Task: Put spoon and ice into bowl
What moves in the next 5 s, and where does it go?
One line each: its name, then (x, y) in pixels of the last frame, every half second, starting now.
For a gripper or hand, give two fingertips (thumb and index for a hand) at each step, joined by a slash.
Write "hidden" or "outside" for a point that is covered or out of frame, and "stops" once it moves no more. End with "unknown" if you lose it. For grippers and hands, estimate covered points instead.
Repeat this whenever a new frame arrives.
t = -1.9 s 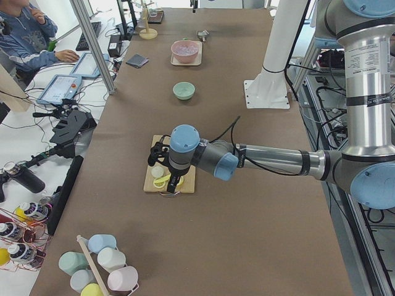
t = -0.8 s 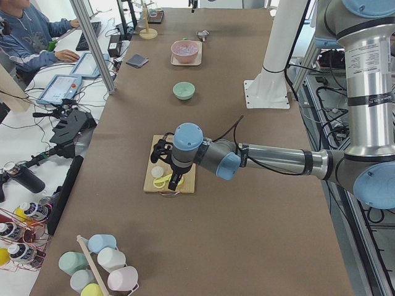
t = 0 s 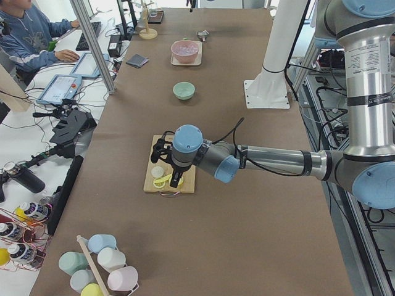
white spoon: hidden hidden hidden (173, 149) (173, 149) (173, 149) (173, 149) (173, 149) (172, 136) (172, 121) (172, 106)
robot's left gripper: (175, 182)/(182, 162) (165, 171)/(172, 152) (157, 153)/(162, 137) (156, 143)/(160, 129) (159, 145)/(163, 134) (165, 149)/(168, 139) (166, 151)/(169, 142) (167, 151)/(169, 145) (168, 150)/(169, 147) (167, 142)/(168, 140) (168, 107)/(168, 104)
robot's right gripper: (191, 11)/(188, 5) (188, 15)/(186, 10) (180, 24)/(180, 21) (176, 37)/(178, 35) (176, 45)/(176, 42) (177, 43)/(175, 39) (178, 42)/(174, 37) (178, 44)/(175, 39) stops

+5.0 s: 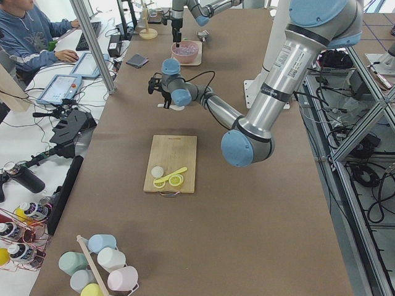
white spoon: (172, 107) (176, 94) (180, 81) (180, 83) (179, 88) (178, 90) (178, 90) (178, 90) (178, 90) (178, 90) hidden
robot's left gripper: (167, 108)/(168, 106) (173, 85)/(174, 83) (176, 81)/(177, 78) (177, 82)/(177, 80) (174, 85)/(175, 81) (173, 88)/(176, 77) (173, 88)/(176, 77) (174, 88)/(177, 77) (174, 85)/(177, 73) (174, 94)/(178, 81) (165, 113)/(171, 99)
robot's right gripper: (177, 46)/(175, 42) (180, 46)/(178, 42) (182, 47)/(180, 42) (184, 47)/(182, 43) (186, 47)/(184, 43) (188, 49)/(186, 45) (188, 50)/(186, 47) (188, 49)/(187, 48) (186, 43)/(185, 42) (183, 50)/(182, 48) (180, 72)/(181, 71)

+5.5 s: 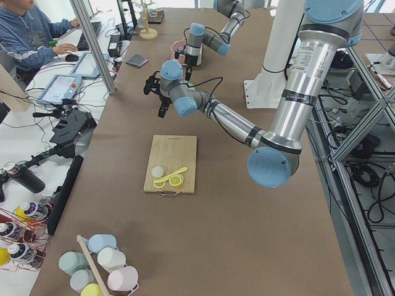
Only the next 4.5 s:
clear ice cube: (187, 81) hidden (185, 94) stops
hand on the left: (72, 52)/(78, 50) (72, 61)/(78, 59) stops
robot's left gripper: (162, 116)/(169, 102) (158, 119)/(164, 105) (153, 139)/(160, 124) (160, 160)/(167, 144) (166, 160)/(171, 143) (162, 165)/(170, 149) (161, 167)/(170, 151) (161, 167)/(169, 151) (164, 162)/(173, 145) (166, 160)/(174, 143)
robot's right gripper: (185, 85)/(185, 83) (182, 70)/(183, 66) (175, 37)/(175, 32) (179, 15)/(176, 9) (183, 8)/(180, 3) (183, 9)/(181, 3) (185, 9)/(182, 4) (186, 9)/(184, 4) (189, 11)/(186, 6) (190, 11)/(187, 6)

